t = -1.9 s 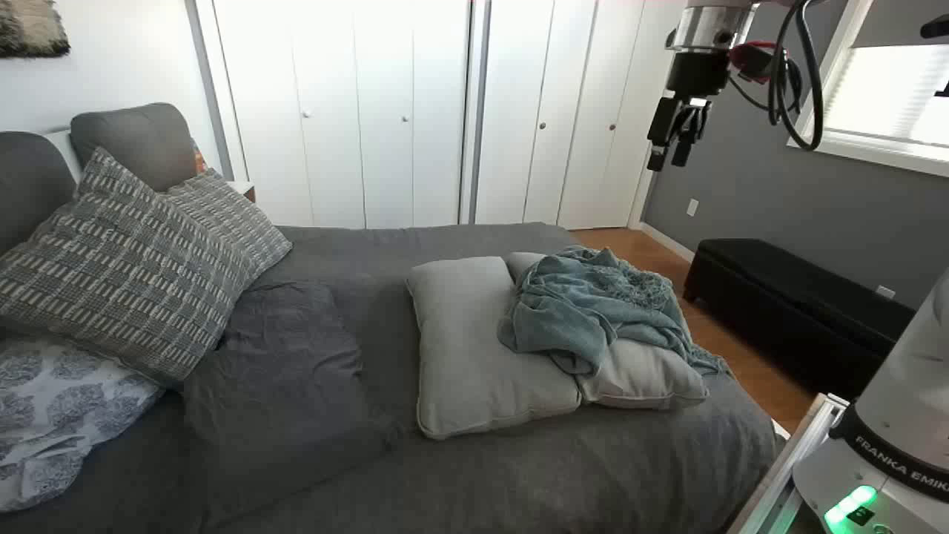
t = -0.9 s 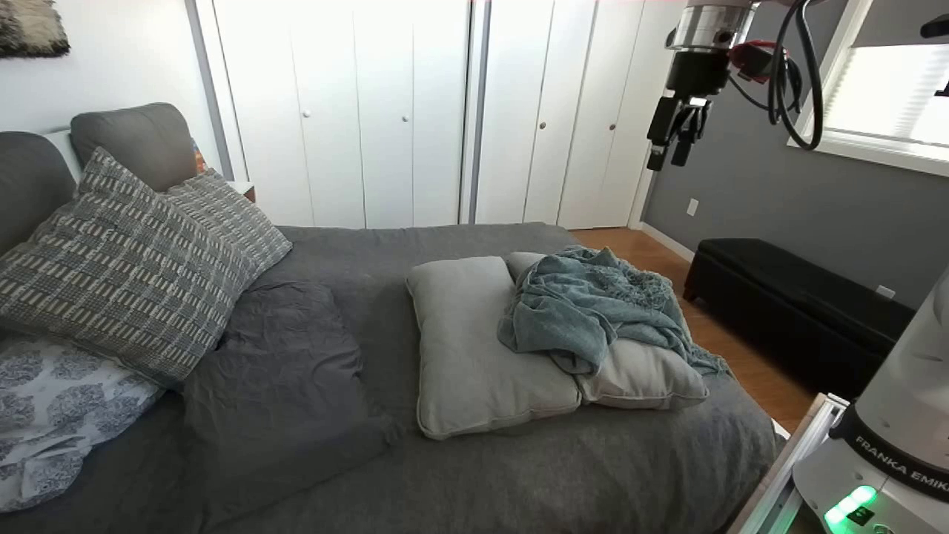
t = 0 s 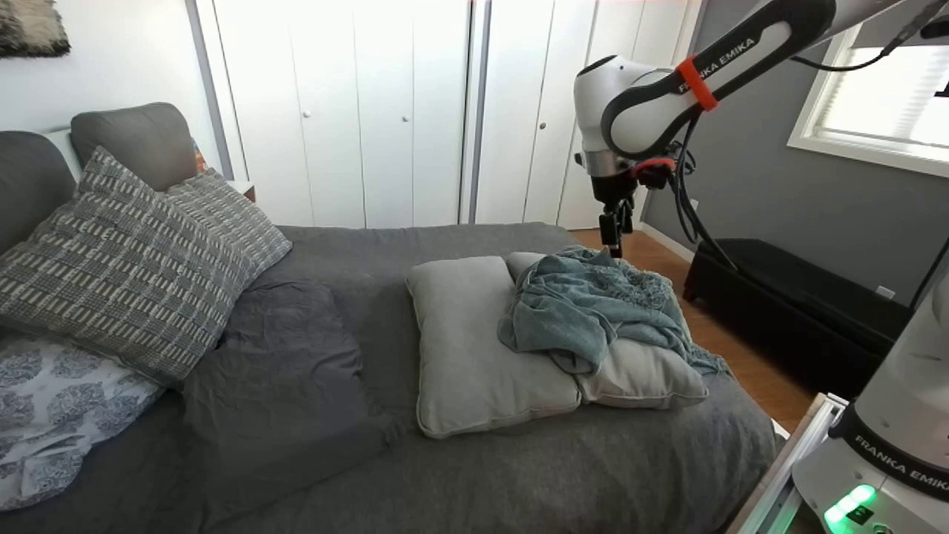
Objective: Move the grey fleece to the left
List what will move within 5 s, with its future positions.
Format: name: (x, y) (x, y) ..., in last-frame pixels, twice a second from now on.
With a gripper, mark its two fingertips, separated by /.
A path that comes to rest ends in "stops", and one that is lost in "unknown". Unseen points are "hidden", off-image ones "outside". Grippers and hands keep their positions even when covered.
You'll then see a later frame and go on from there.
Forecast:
gripper: (627, 232)/(617, 254) (616, 248)/(609, 271) (603, 253)/(600, 278) (598, 288)/(597, 312) (600, 299)/(601, 315) (595, 305)/(595, 309) (589, 306)/(591, 315) (587, 308)/(590, 318) (588, 317)/(588, 317) (587, 322)/(587, 322) (573, 311)/(573, 311)

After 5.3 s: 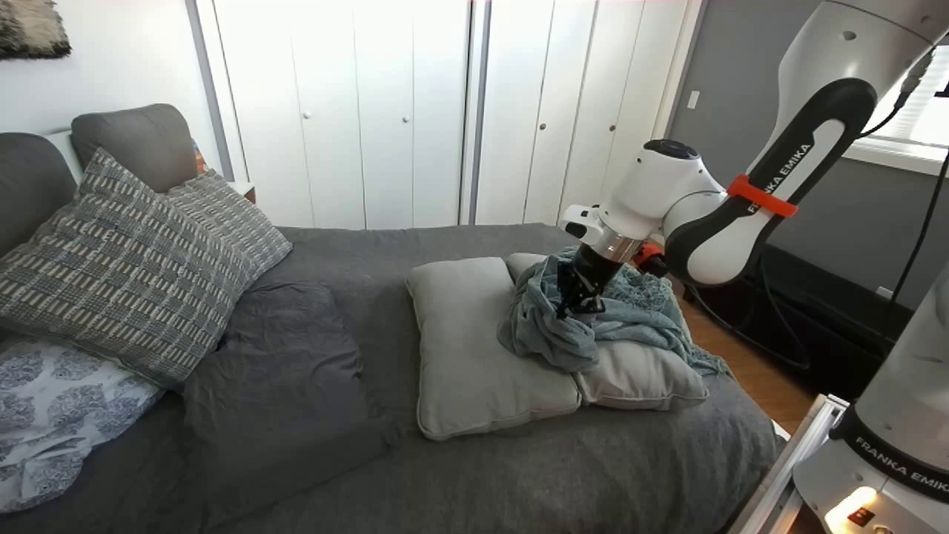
blue-grey fleece blanket: (596, 309) (596, 308) (595, 306) (581, 296) (574, 294) (572, 295) (567, 294) (558, 293) (550, 292) (544, 293) (538, 295)
gripper: (558, 315)/(559, 315) (554, 319)/(555, 319) (514, 283)/(514, 283) (456, 203)/(456, 203) (438, 212)/(438, 212) (434, 214)/(434, 215) (420, 212)/(420, 213) (385, 198)/(385, 199) (352, 204)/(351, 204) (323, 207)/(323, 207) (309, 203)/(308, 203)

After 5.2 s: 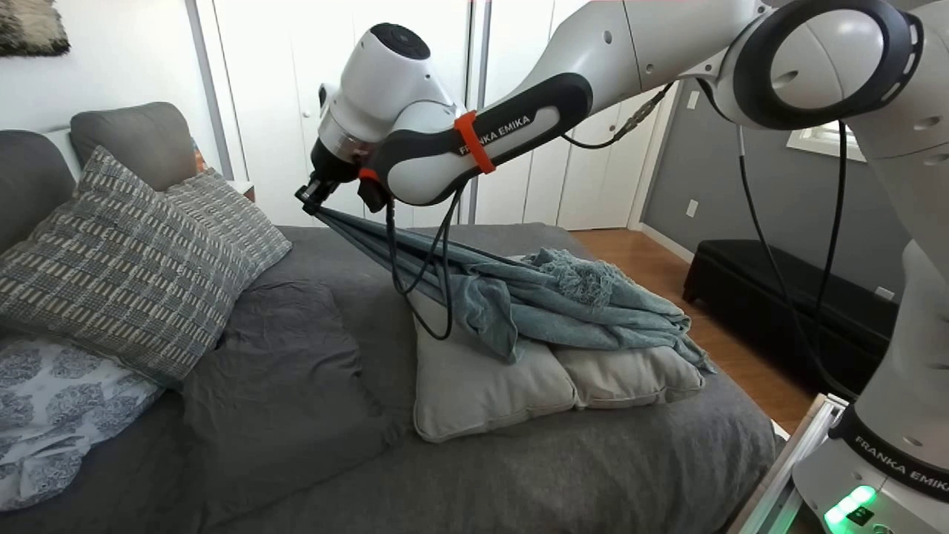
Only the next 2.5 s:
blue-grey fleece blanket: (535, 295) (537, 297) (535, 301) (535, 317) stops
gripper: (309, 208)/(308, 209) (314, 212)/(297, 223) (333, 229)/(305, 238) (353, 240)/(327, 243) (391, 234)/(369, 244) (468, 184)/(447, 197)

